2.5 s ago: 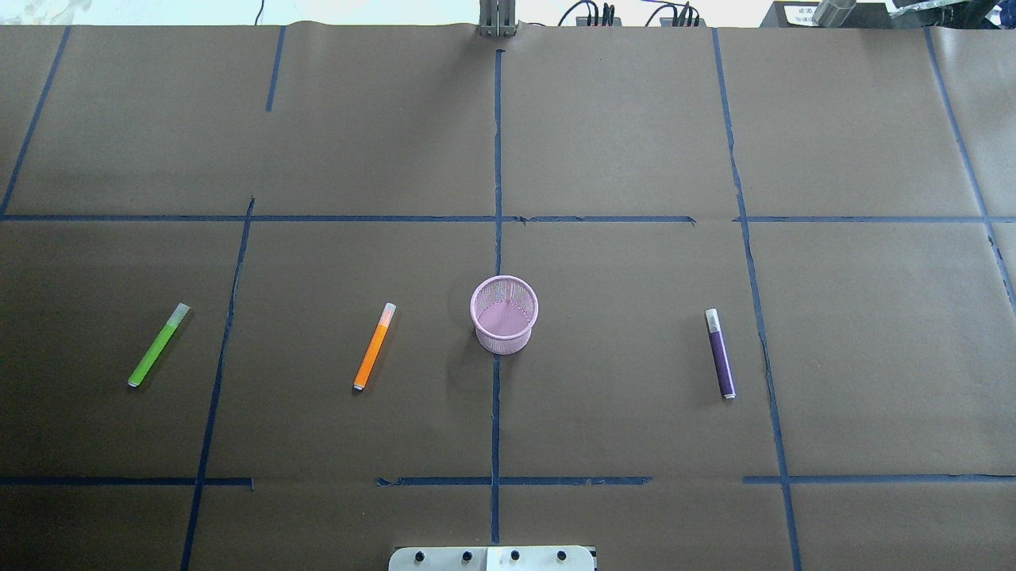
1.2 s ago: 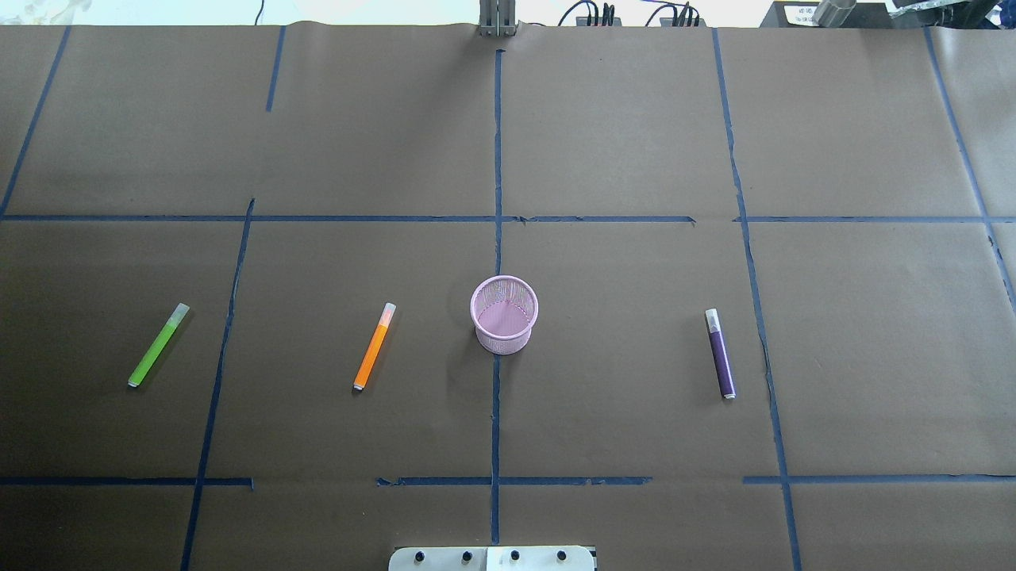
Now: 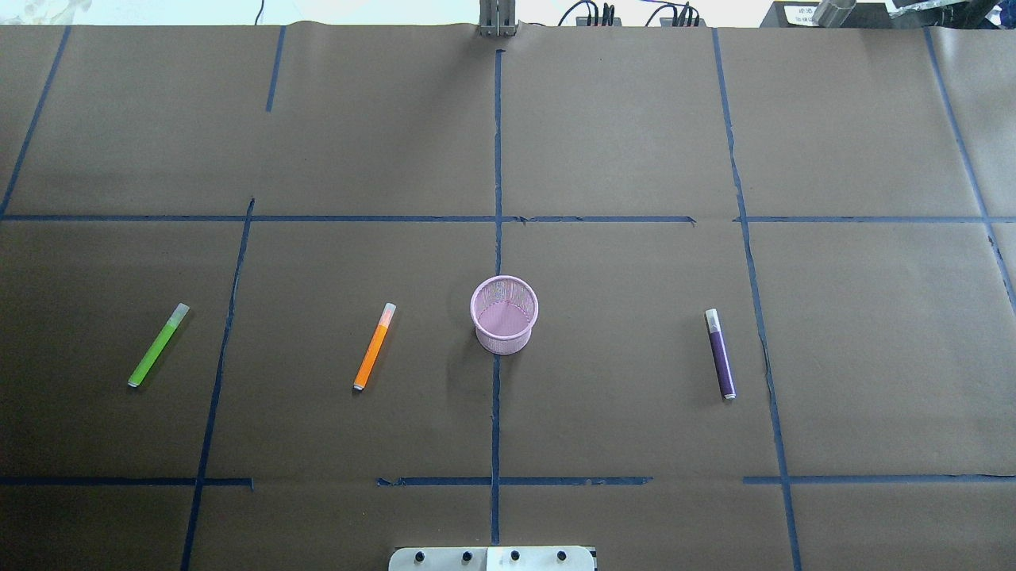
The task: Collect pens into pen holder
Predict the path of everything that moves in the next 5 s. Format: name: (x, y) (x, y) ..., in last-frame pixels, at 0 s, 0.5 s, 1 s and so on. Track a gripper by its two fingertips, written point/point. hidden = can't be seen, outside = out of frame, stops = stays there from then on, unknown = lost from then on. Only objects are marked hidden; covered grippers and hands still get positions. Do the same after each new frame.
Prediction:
robot's left gripper: outside outside (54, 196)/(107, 210) (96, 236)/(150, 247) (137, 277)/(189, 287) (148, 294)/(197, 304) (155, 307)/(199, 317) (146, 315)/(189, 325) (146, 317)/(189, 326) (153, 322)/(193, 331) (162, 326)/(191, 333)

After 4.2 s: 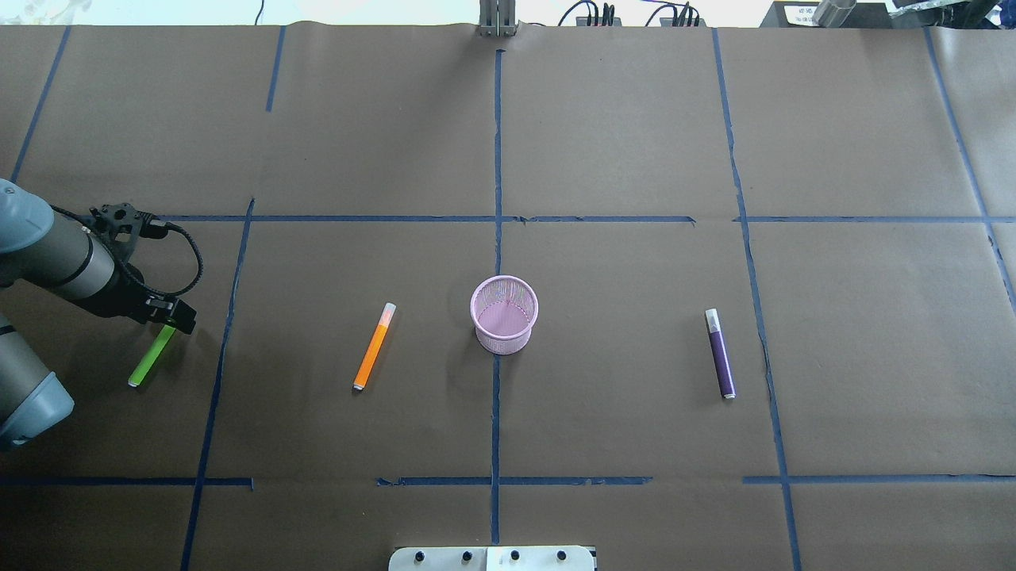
green pen: (159, 346) (163, 347) (167, 349) (186, 312) (223, 264) (309, 212) (408, 213) (466, 246) (506, 261) (499, 249) (505, 259)
robot's left gripper: (148, 318)/(190, 327) (157, 324)/(194, 333) (170, 328)/(185, 332) (176, 320)/(185, 323) (227, 242)/(236, 245) (339, 168)/(349, 172) (425, 193)/(434, 198) (492, 236)/(500, 242) (507, 243)/(516, 248) (497, 224)/(505, 229) (503, 235)/(511, 240)

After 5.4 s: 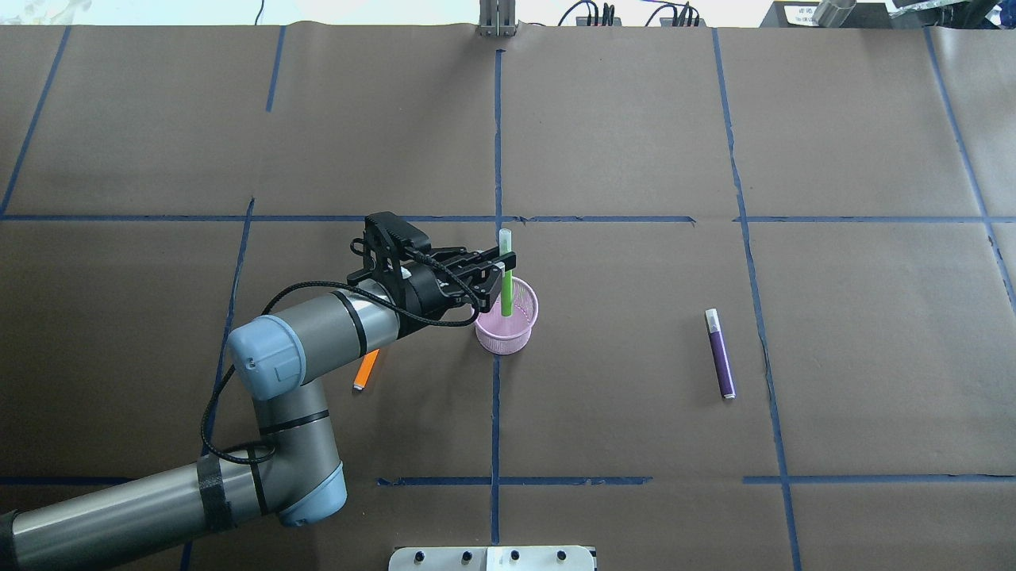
green pen: (506, 273) (516, 314) (508, 306) stops
robot's left gripper: (504, 251)/(513, 256) (497, 253)/(516, 264) (481, 235)/(524, 260) (449, 178)/(499, 193) (389, 147)/(443, 158) (319, 127)/(374, 132) (313, 126)/(367, 131) stops

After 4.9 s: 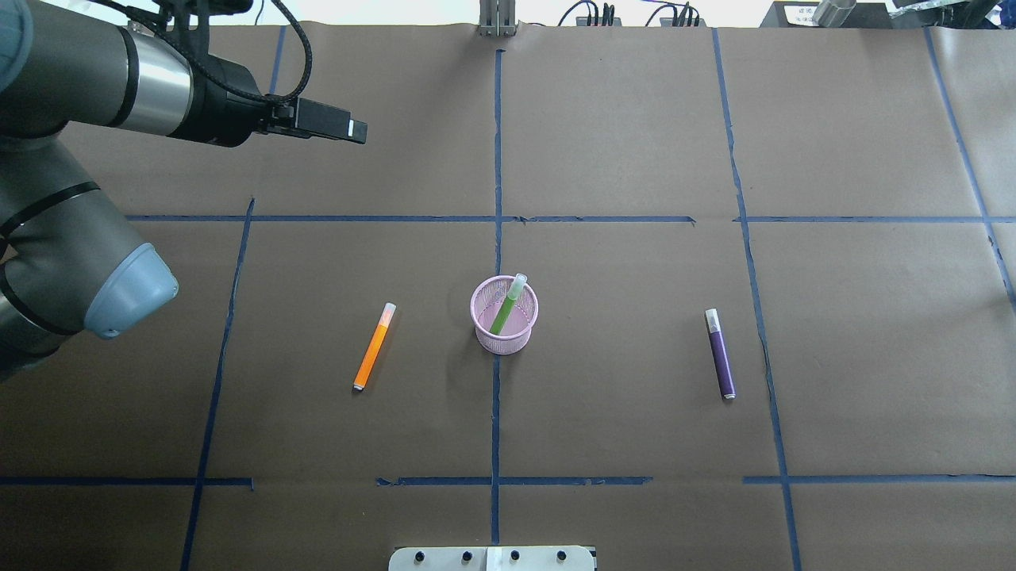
yellow pen: hidden hidden hidden hidden hidden hidden (932, 97) (793, 89) (650, 126) (536, 191) (495, 224)
robot's left gripper: (309, 129)/(363, 134) (309, 129)/(362, 135) (309, 130)/(363, 135) (310, 130)/(363, 135) (308, 132)/(361, 138) (276, 155)/(329, 165) (268, 203)/(323, 215) (291, 254)/(344, 268) (303, 276)/(356, 292) stops
robot's right gripper: outside outside outside outside outside outside (954, 81)/(963, 80) (768, 51)/(779, 51) (604, 107)/(616, 105) (523, 165)/(536, 161) (484, 199)/(496, 195)

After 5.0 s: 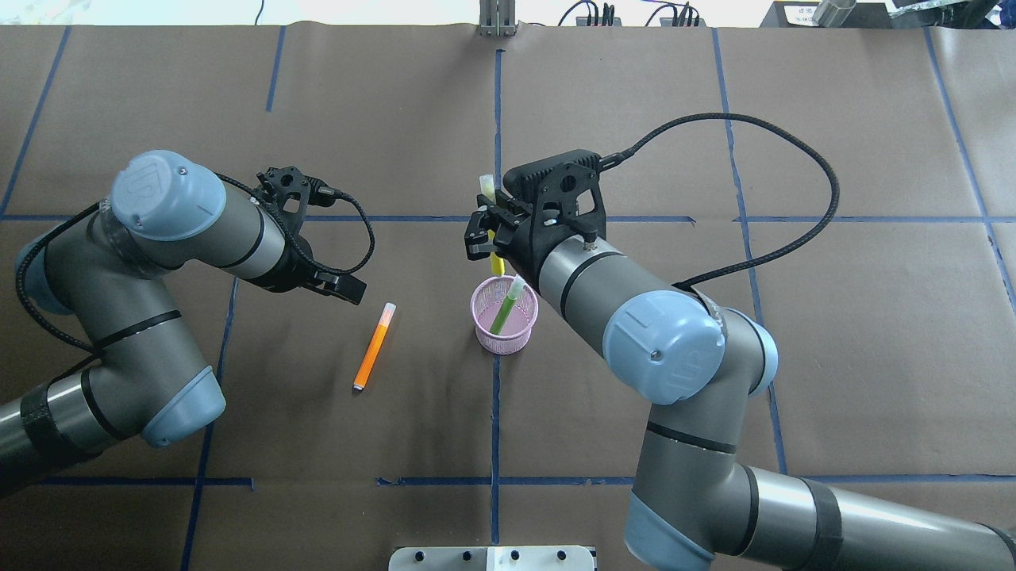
yellow pen: (492, 227) (494, 257) (491, 279) (488, 301) stops
robot's left gripper: (304, 280)/(357, 296) (305, 280)/(358, 296) (306, 280)/(358, 296) (305, 280)/(357, 296) (311, 280)/(363, 296) (328, 290)/(381, 307) (348, 305)/(401, 322) (355, 314)/(407, 331) (355, 319)/(407, 336) (359, 323)/(403, 337) (373, 329)/(390, 334)
robot's right gripper: (483, 201)/(495, 197) (483, 233)/(494, 229) (484, 247)/(496, 242) (475, 259)/(509, 243) (454, 263)/(515, 231) (497, 239)/(557, 208) (603, 227)/(669, 206) (652, 225)/(721, 212) (660, 224)/(729, 213) stops

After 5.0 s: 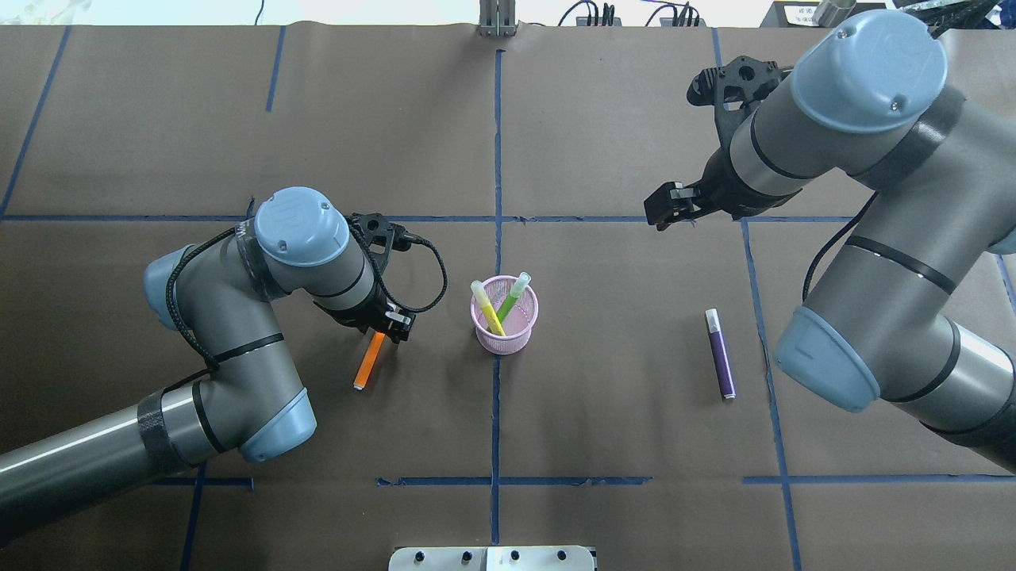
orange pen: (375, 347) (378, 317) (382, 286) (400, 263) (449, 259) (486, 278) (506, 289) (506, 271) (503, 268) (503, 280) (502, 292)
robot's left gripper: (374, 329)/(389, 334) (376, 322)/(386, 325) (376, 263)/(387, 266) (411, 230)/(421, 234) (447, 223)/(454, 228) (491, 262)/(497, 268) (512, 270)/(519, 276) (505, 242)/(512, 247) (502, 246)/(509, 251) (505, 263)/(512, 268) (491, 254)/(522, 275)
robot's right gripper: (661, 223)/(729, 213) (662, 222)/(730, 212) (674, 220)/(742, 213) (689, 225)/(758, 219) (691, 225)/(760, 220) stops

